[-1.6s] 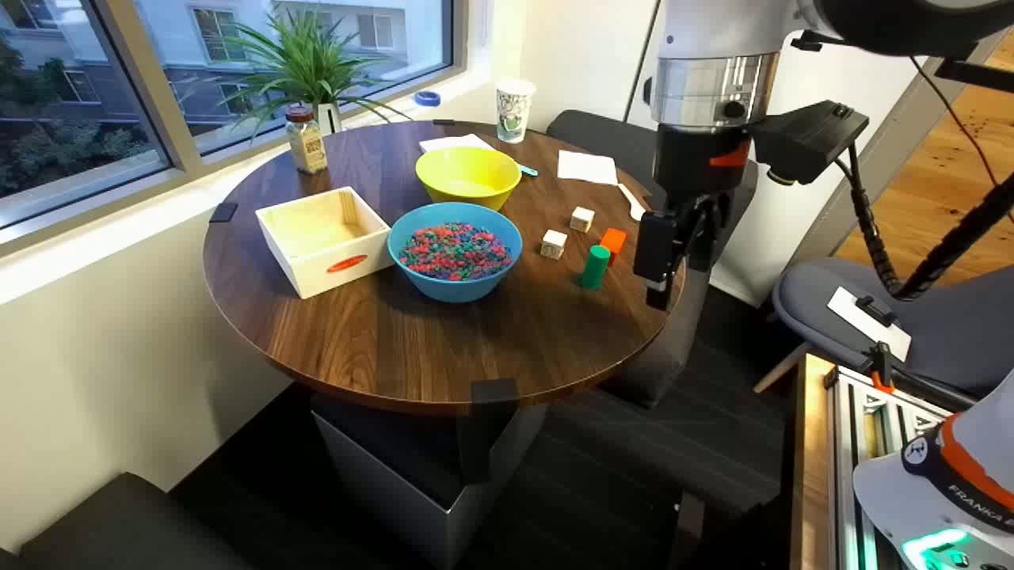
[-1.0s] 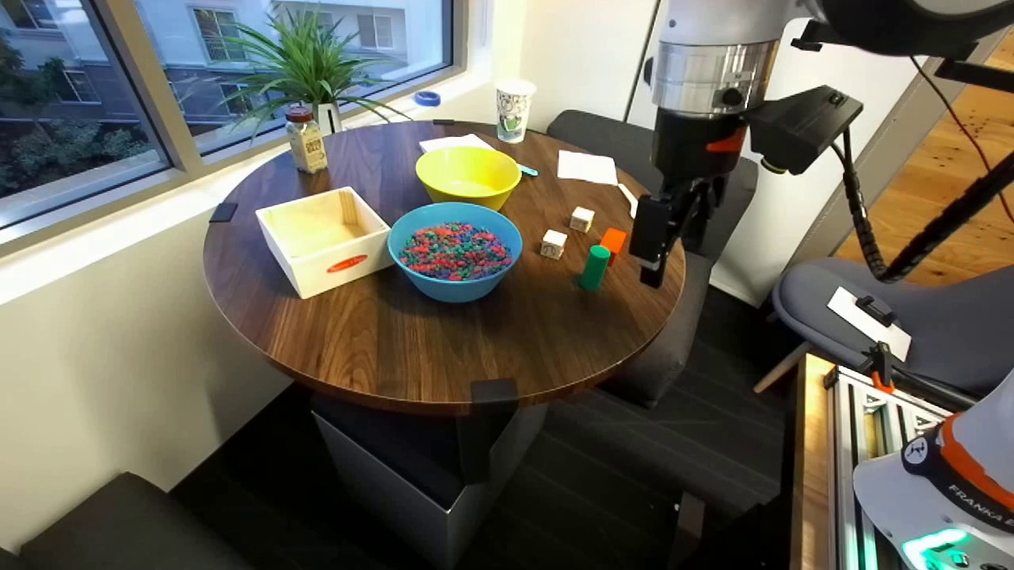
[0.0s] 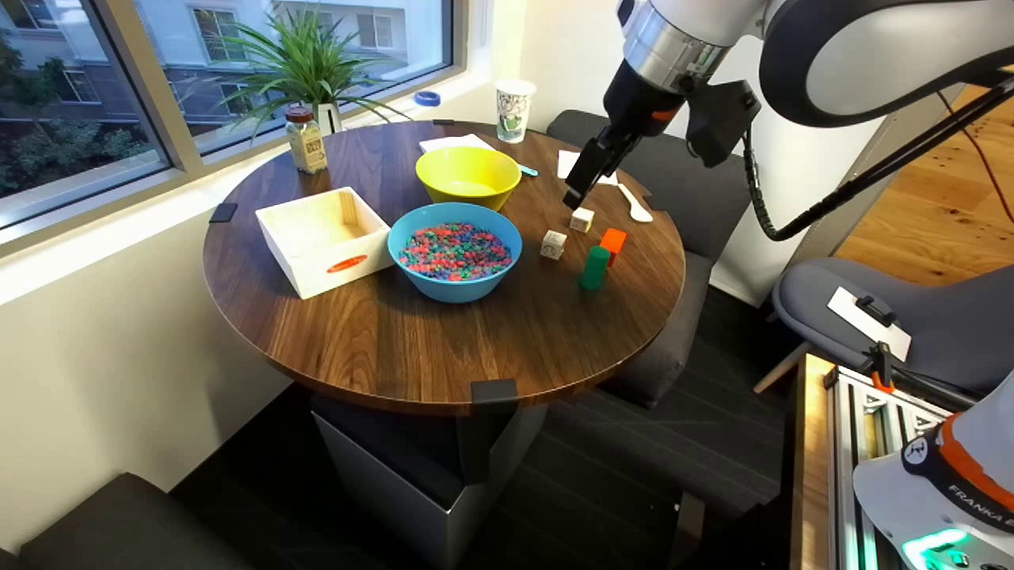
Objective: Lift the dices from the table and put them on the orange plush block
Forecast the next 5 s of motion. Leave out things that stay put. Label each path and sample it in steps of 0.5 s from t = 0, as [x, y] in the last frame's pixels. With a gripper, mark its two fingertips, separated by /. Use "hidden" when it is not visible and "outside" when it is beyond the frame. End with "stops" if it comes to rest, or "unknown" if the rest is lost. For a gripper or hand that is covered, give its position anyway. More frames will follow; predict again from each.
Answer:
patterned wooden die: [553, 244] [553, 244] [553, 244] [553, 244] [553, 244] [552, 245] [552, 242] [558, 229] [578, 223] [611, 222] [616, 224]
gripper: [602, 173]/[571, 203] [603, 176]/[575, 207] [591, 194]/[568, 221] [577, 212]/[558, 240] [571, 222]/[554, 251] [563, 233]/[550, 256] [556, 243]/[550, 254] [558, 229]/[552, 240] [586, 220]/[582, 232] [617, 219]/[613, 232] [627, 226]/[623, 238]

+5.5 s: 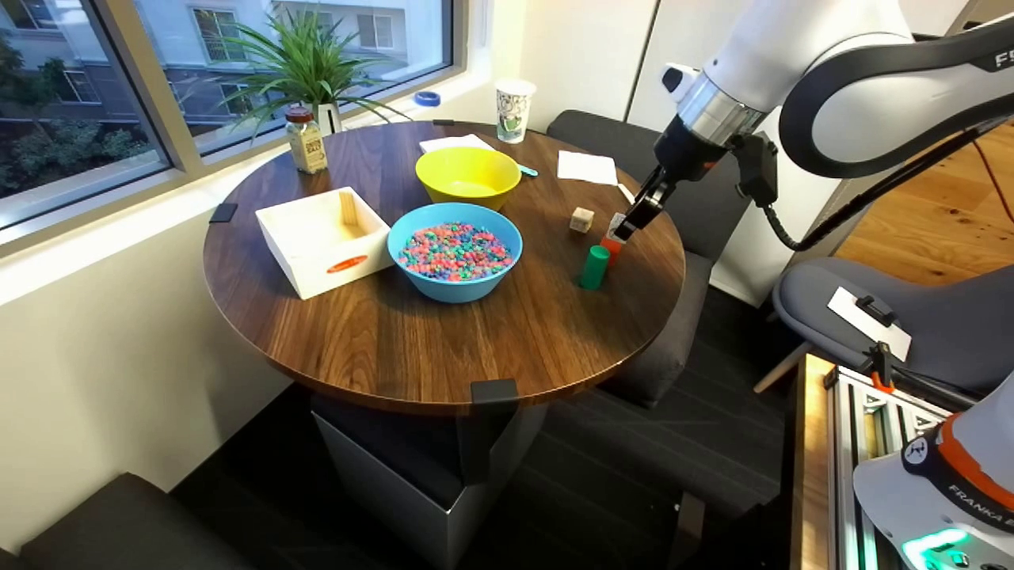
gripper: [625, 224]/[620, 235] [621, 229]/[615, 240] [618, 231]/[613, 242] [614, 234]/[608, 245] [614, 233]/[609, 244] [614, 231]/[610, 242] [614, 229]/[610, 241] [615, 230]/[611, 241] [618, 233]/[615, 244] [621, 226]/[615, 245] [626, 186]/[614, 213]

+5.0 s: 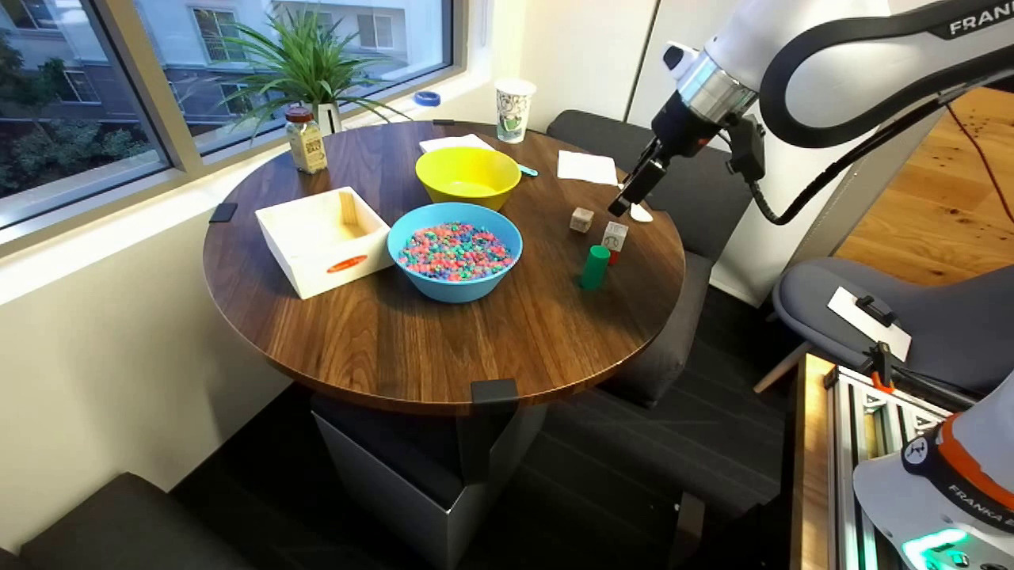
light wooden die: [581, 218] [581, 218] [581, 218] [581, 218] [581, 218] [581, 218] [581, 217] [581, 215] [584, 213] [591, 211] [599, 209]
gripper: [626, 186]/[614, 213] [626, 184]/[613, 210] [624, 187]/[609, 212] [610, 191]/[595, 213] [591, 200]/[580, 217] [581, 210]/[574, 221] [578, 210]/[572, 220] [577, 209]/[572, 217] [578, 203]/[573, 211] [582, 194]/[577, 202] [592, 198]/[588, 207]

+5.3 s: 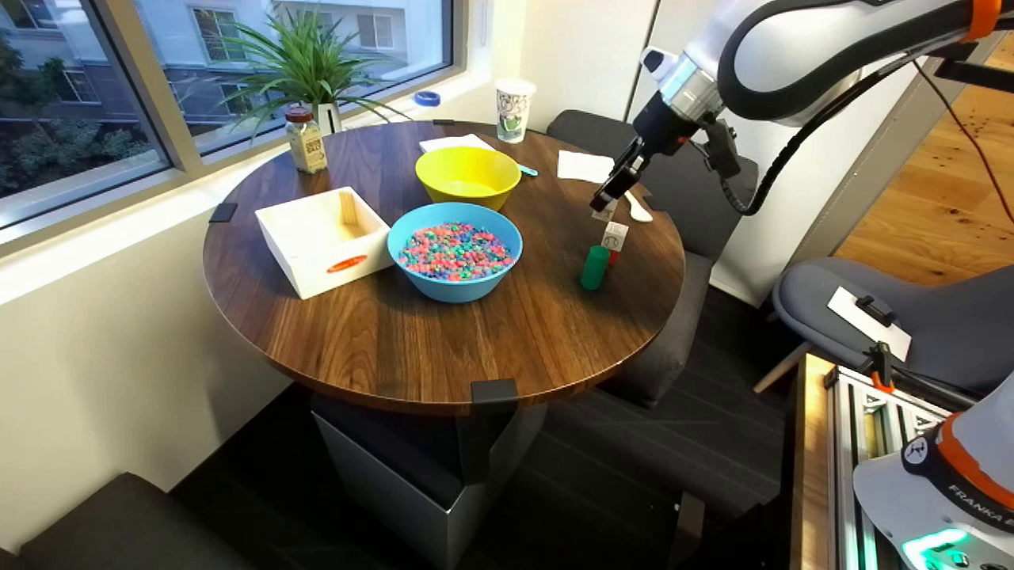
light wooden die: [604, 207] [616, 210] [619, 214] [619, 214] [619, 216] [620, 217] stops
gripper: [598, 200]/[595, 208] [610, 205]/[607, 213] [614, 208]/[611, 217] stops

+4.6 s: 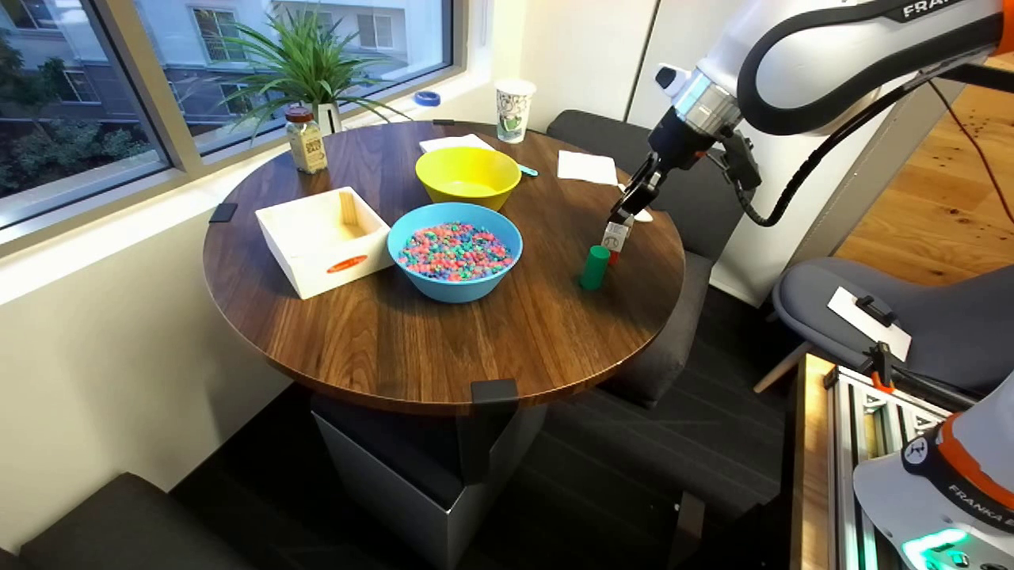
gripper: [615, 216]/[612, 225] [615, 216]/[612, 225] [615, 215]/[612, 224] [615, 215]/[613, 224] [615, 215]/[613, 224] [615, 215]/[612, 224] [616, 211]/[612, 223] [617, 208]/[613, 219] [623, 188]/[617, 209] [645, 176]/[638, 200] [652, 168]/[645, 193]

